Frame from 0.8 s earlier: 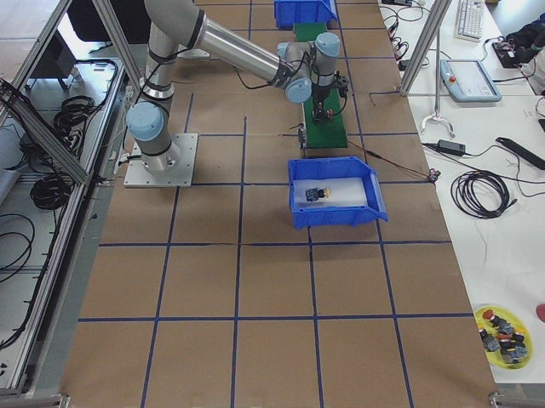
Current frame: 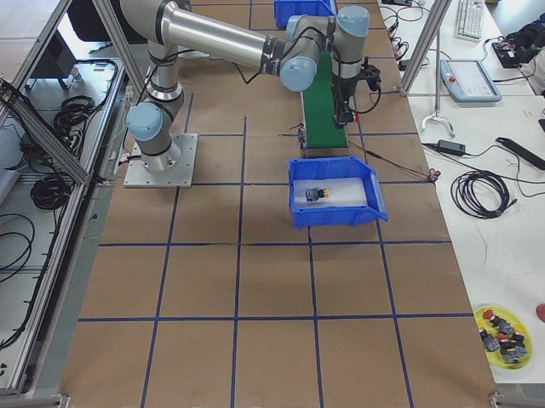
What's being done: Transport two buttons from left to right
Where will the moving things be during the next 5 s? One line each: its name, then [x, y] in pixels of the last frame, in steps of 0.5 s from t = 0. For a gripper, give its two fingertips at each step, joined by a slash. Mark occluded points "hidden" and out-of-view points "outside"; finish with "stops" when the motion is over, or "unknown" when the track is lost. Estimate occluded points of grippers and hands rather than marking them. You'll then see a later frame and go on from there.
red-capped push button: [346, 118] [348, 141] [351, 165] [353, 185] [350, 190] stops
robot's right gripper: [338, 122]/[340, 130] [343, 166]/[346, 176] [346, 182]/[349, 192] [345, 185]/[347, 195] [341, 190]/[343, 200] [343, 189]/[346, 202] [348, 181]/[352, 202] [354, 153]/[361, 174] [333, 98]/[339, 118] [307, 58]/[310, 75] [287, 53]/[288, 69]

